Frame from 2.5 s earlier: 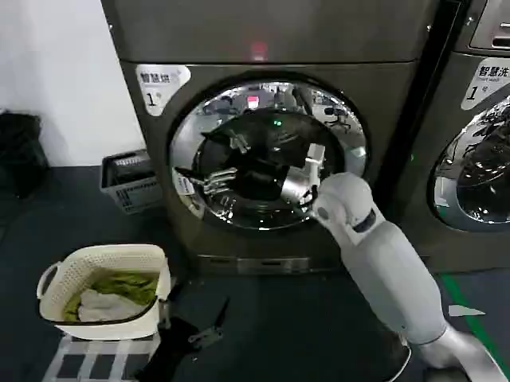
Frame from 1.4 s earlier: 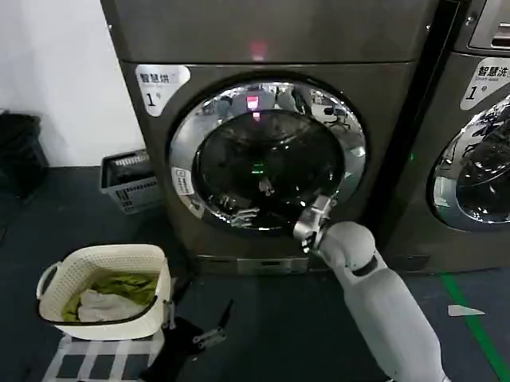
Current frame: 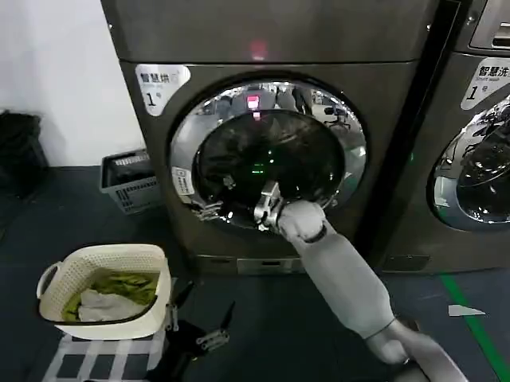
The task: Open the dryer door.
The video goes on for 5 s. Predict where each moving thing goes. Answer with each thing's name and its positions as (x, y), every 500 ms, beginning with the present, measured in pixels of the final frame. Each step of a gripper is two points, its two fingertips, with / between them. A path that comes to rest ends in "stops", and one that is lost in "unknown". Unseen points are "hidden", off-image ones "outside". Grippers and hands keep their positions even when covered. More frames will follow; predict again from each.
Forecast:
round chrome and glass dryer door: (268, 154) (268, 154) (268, 154) (267, 159) (266, 165) (266, 173) (266, 182) (268, 191) (276, 204) (283, 212) (289, 217)
robot's left gripper: (218, 275)/(250, 293) (220, 276)/(252, 294) (221, 277)/(253, 295) (213, 276)/(244, 292) (166, 259)/(199, 271) (143, 238)/(176, 246) (151, 228)/(183, 238) (159, 225)/(190, 236) (167, 222)/(198, 234) (200, 209)/(224, 229) (237, 228)/(255, 253)
robot's right gripper: (182, 195)/(199, 174) (176, 198)/(192, 177) (170, 200)/(185, 178) (170, 228)/(181, 203) (176, 242)/(183, 213) (180, 257)/(184, 225) (192, 271)/(196, 238) (203, 299)/(203, 262) (227, 334)/(219, 292) (245, 346)/(235, 304) (277, 321)/(270, 282)

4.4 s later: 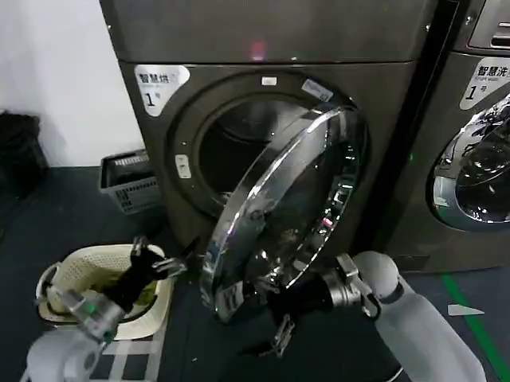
round chrome and glass dryer door: (281, 211) (288, 216) (302, 223) (344, 237) (384, 249) (417, 254) (439, 252) (453, 240) (460, 230) (463, 224) (464, 220)
robot's left gripper: (190, 210)/(216, 227) (232, 227)/(251, 251) (262, 237)/(278, 265) (299, 256)/(311, 291) (336, 275)/(347, 315) (374, 284)/(385, 326) (400, 277)/(413, 320) (425, 257)/(443, 297) (449, 247)/(472, 286) (465, 239)/(490, 278) (474, 223)/(500, 264)
robot's right gripper: (239, 345)/(230, 302) (268, 327)/(260, 288) (311, 303)/(308, 267) (382, 275)/(388, 246) (507, 240)/outside outside outside stops

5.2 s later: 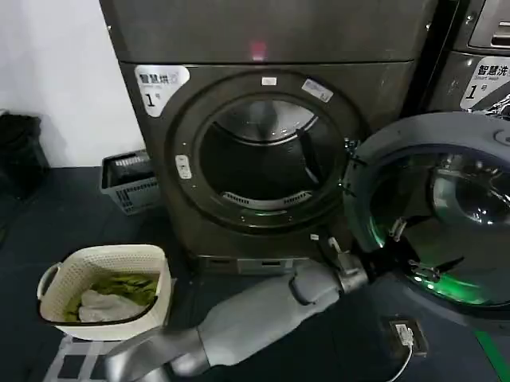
round chrome and glass dryer door: (465, 218) (465, 211) (465, 204) (465, 197) stops
robot's left gripper: (470, 222)/(497, 263) (469, 226)/(494, 265) (429, 210)/(452, 241) (433, 204)/(457, 236) (467, 197)/(498, 234) (402, 178)/(431, 215) (348, 203)/(366, 245) (276, 227)/(286, 263) (193, 245)/(198, 275) (130, 248)/(130, 278) (94, 256)/(93, 286)

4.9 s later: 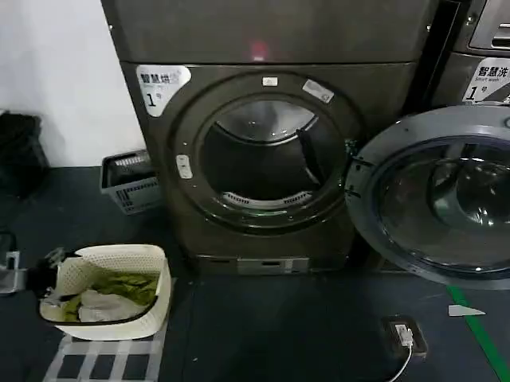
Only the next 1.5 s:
robot's left gripper: (100, 254)/(100, 284) (82, 258)/(81, 288) (73, 261)/(71, 291) (67, 264)/(64, 294)

